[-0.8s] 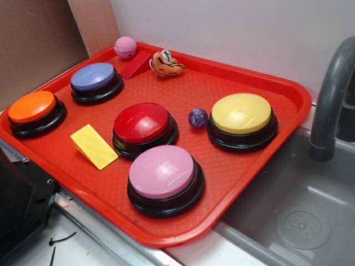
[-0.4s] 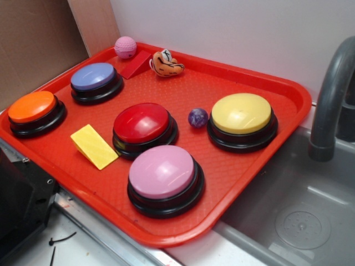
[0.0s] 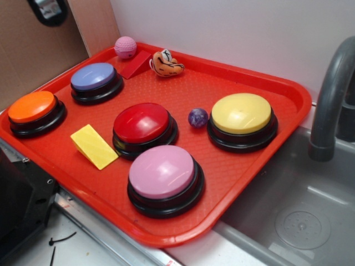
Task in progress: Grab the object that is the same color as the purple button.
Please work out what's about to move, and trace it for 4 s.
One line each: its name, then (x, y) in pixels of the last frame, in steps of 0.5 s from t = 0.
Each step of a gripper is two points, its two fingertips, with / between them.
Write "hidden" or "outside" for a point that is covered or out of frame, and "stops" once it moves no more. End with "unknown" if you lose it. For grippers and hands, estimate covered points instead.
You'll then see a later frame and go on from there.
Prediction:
purple marbled ball: (198, 118) (198, 118) (198, 118) hidden hidden hidden hidden hidden (134, 44)
robot's right gripper: outside/(67, 16) (151, 17)/(148, 51) (190, 59)/(188, 89) (202, 80)/(201, 109) (213, 100)/(212, 130) (214, 109)/(213, 138) (212, 116)/(212, 136) (202, 113)/(205, 129) (141, 49)/(157, 57)

